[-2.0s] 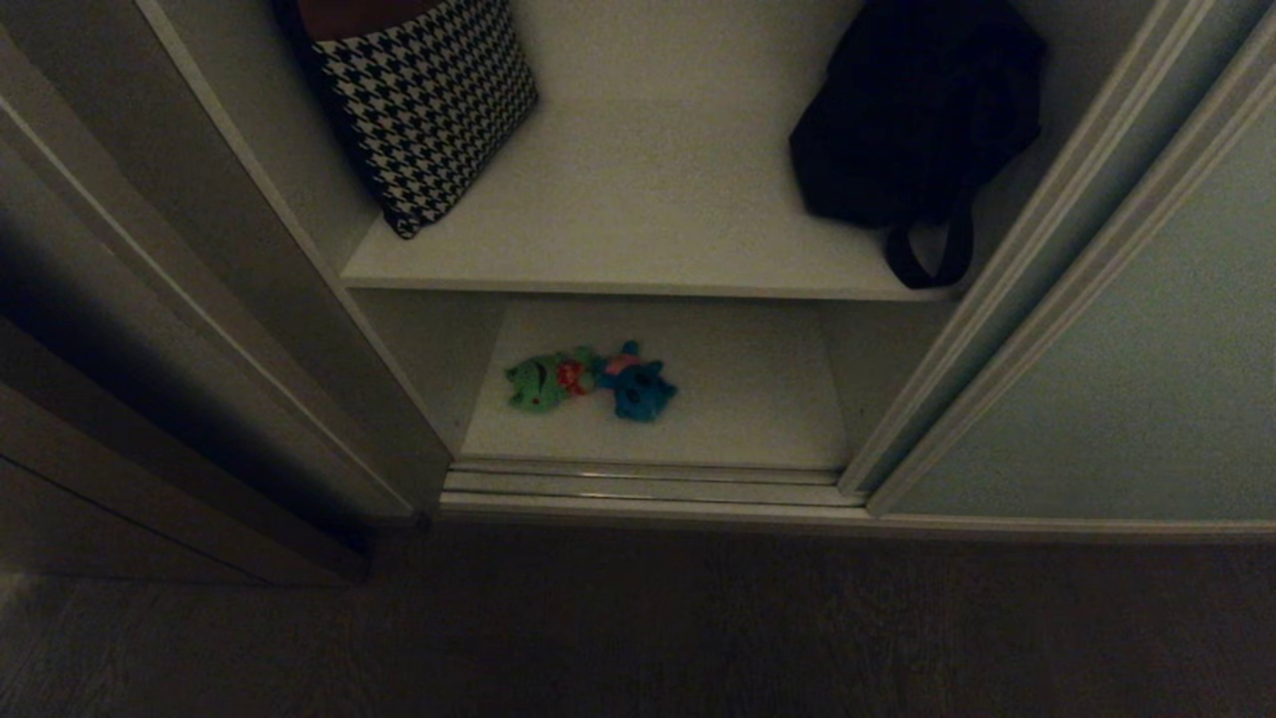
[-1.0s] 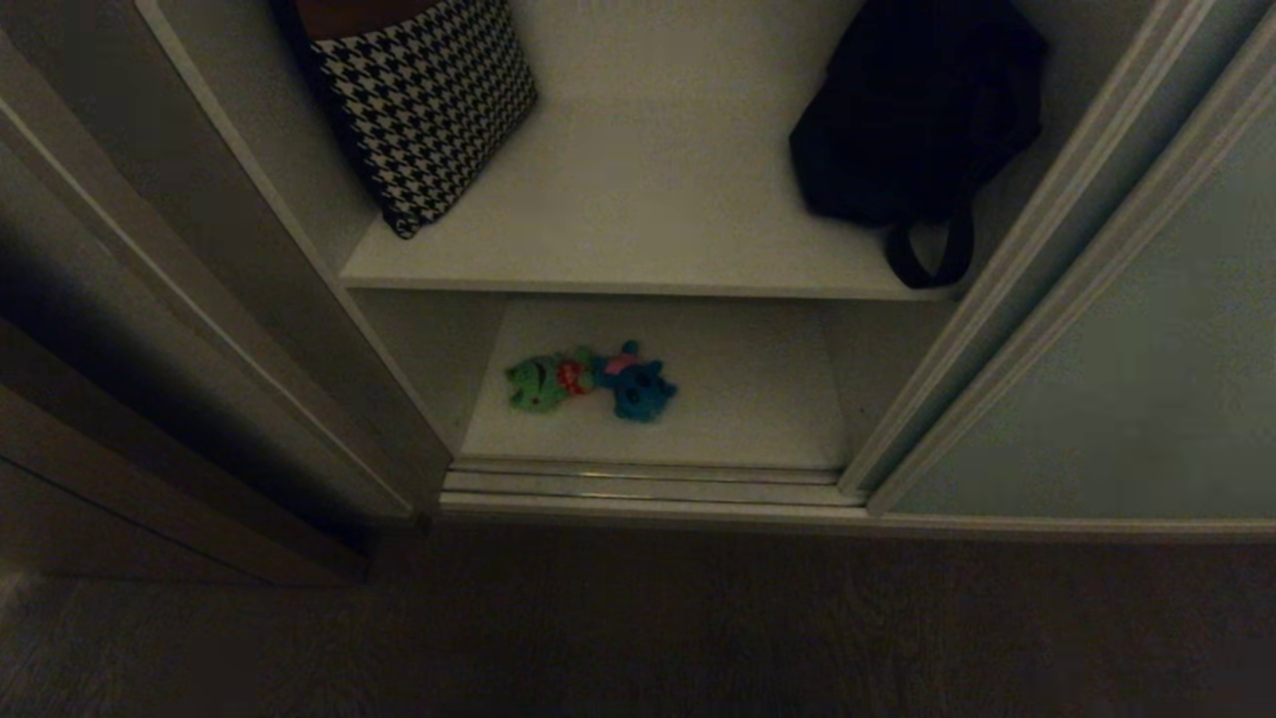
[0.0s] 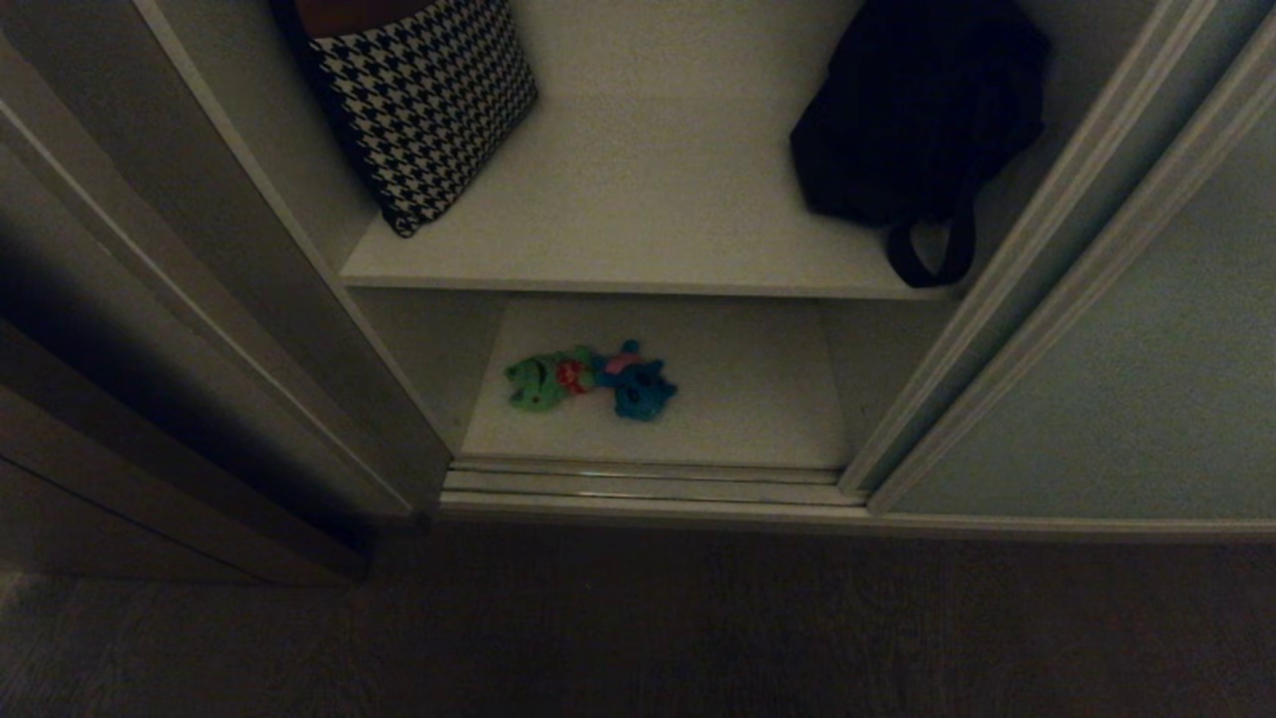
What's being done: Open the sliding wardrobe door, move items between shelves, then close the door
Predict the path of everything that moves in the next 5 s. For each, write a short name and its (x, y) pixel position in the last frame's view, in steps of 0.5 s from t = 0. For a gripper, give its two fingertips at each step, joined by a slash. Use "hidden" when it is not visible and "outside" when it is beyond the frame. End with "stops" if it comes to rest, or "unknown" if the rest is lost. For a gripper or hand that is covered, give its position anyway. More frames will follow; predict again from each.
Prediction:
pale green sliding wardrobe door: (1136, 343) (1136, 343) (1136, 343) (1133, 340) (1122, 323) (1084, 287) (1031, 266) (975, 251) (939, 245) (910, 241) (895, 240)
robot's right gripper: outside outside (1256, 156)/(1257, 157) (1215, 162)/(1217, 164) (1152, 163)/(1154, 164) (999, 169)/(1000, 170) (1054, 192)/(1055, 192) outside outside outside outside

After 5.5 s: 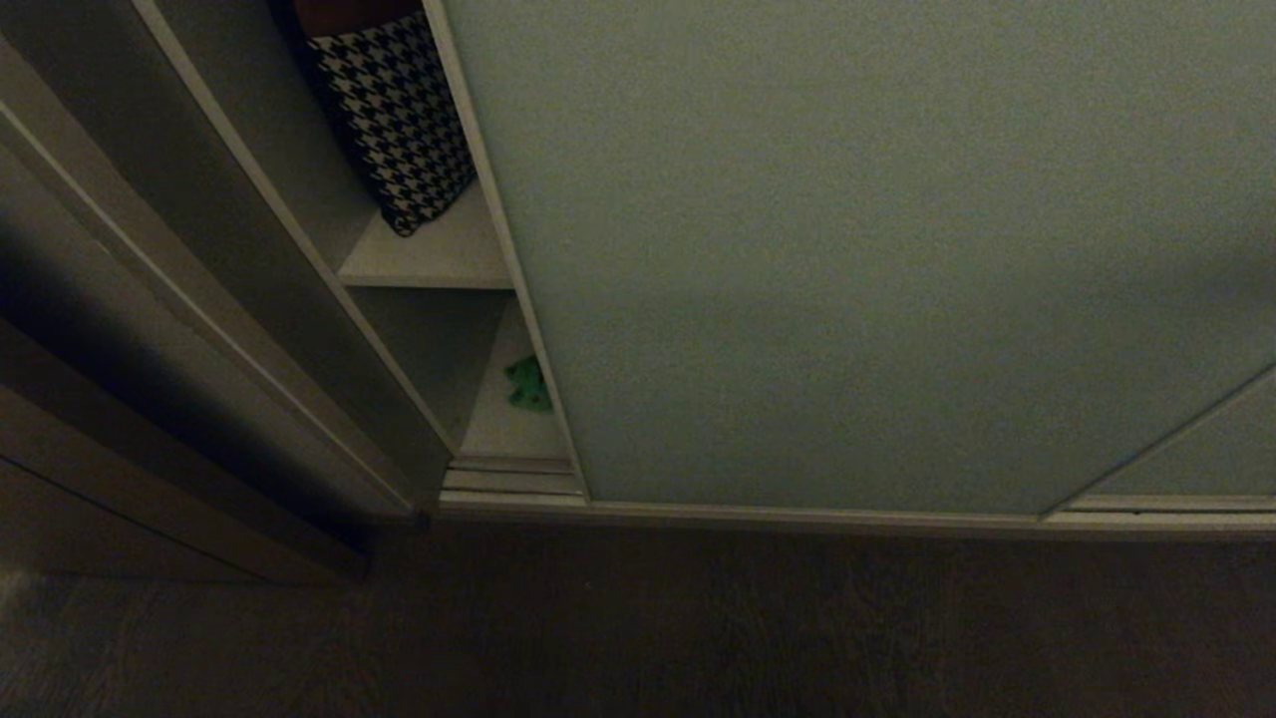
pale green sliding wardrobe door: (881, 239) (881, 239) (881, 239) (881, 239) (875, 239) (854, 236) (815, 231) (786, 227) (764, 224) (754, 223) (754, 223)

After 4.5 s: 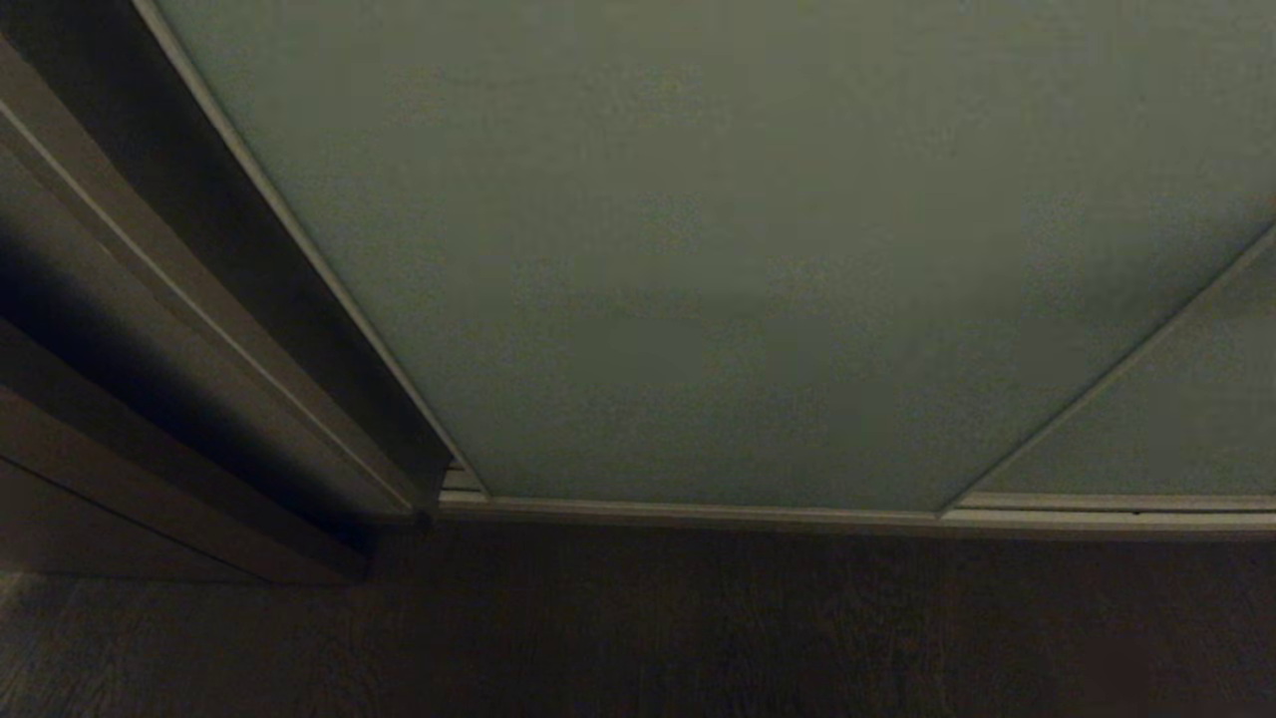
pale green sliding wardrobe door: (754, 223) (754, 223) (752, 223) (738, 221) (721, 218) (703, 216) stops
robot's right gripper: outside outside (1266, 233)/(1267, 235) (1239, 237)/(1240, 238) (1231, 240)/(1232, 241) (1228, 294)/(1229, 295) outside outside outside outside outside

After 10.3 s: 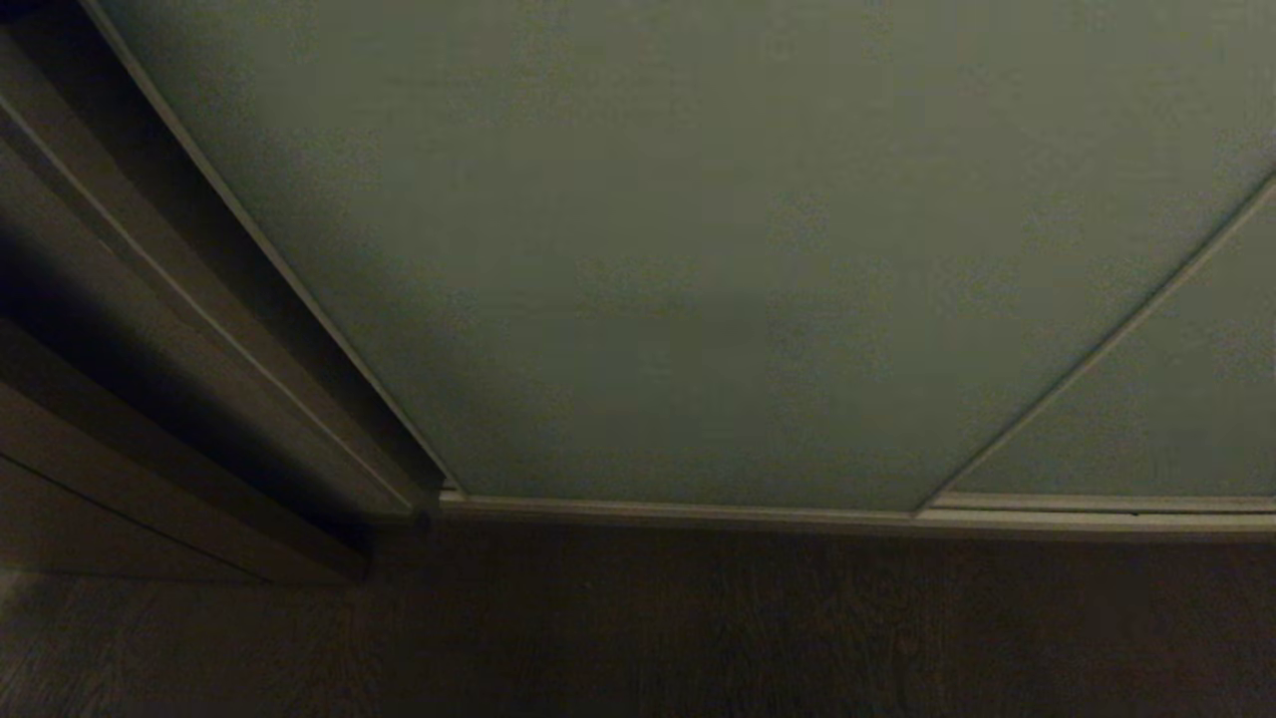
pale green sliding wardrobe door: (724, 219) (782, 227) (840, 234) (914, 243) (974, 252) (1024, 264) (1067, 277) (1097, 300) (1122, 319) (1139, 336) (1149, 350)
robot's left gripper: outside outside outside (246, 56)/(249, 56) (146, 304)/(149, 304) outside outside stops

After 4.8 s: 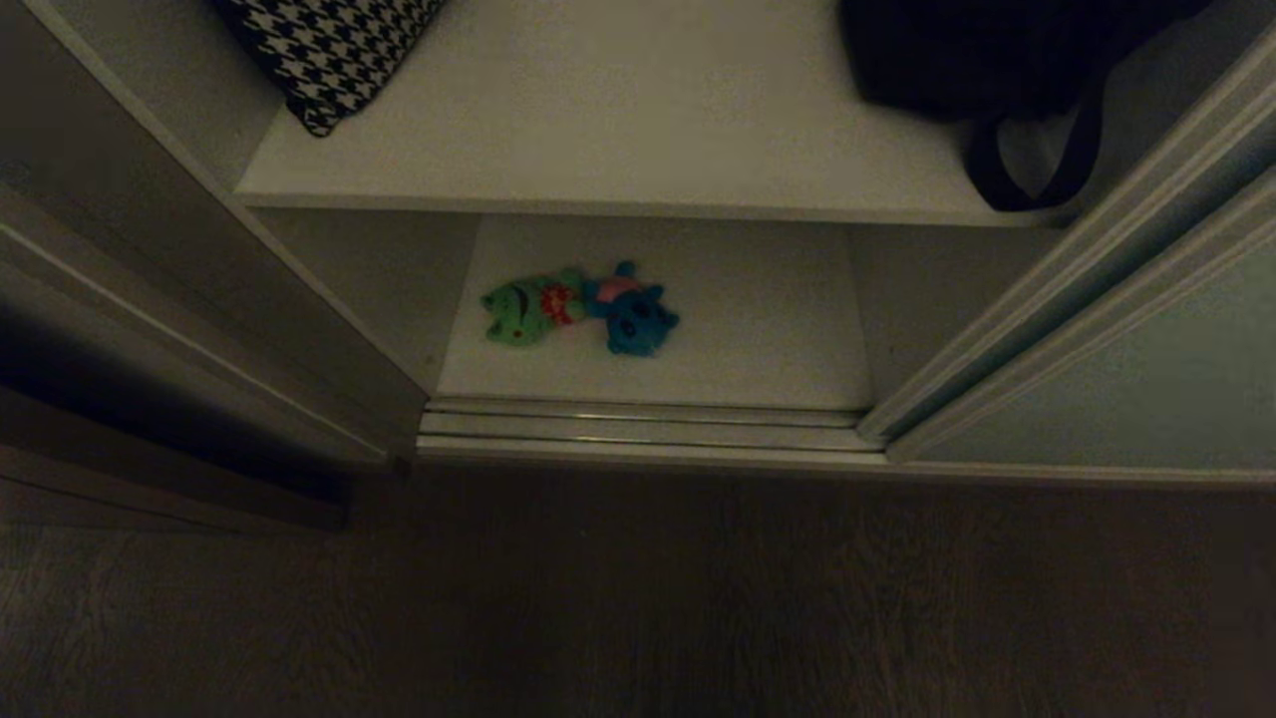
pale green sliding wardrobe door: (1146, 349) (1153, 353) (1159, 356) (1165, 365) (1166, 396) (1167, 433) (1168, 463) stops
robot's left gripper: outside outside outside outside outside outside outside outside outside outside (361, 617)/(363, 618)

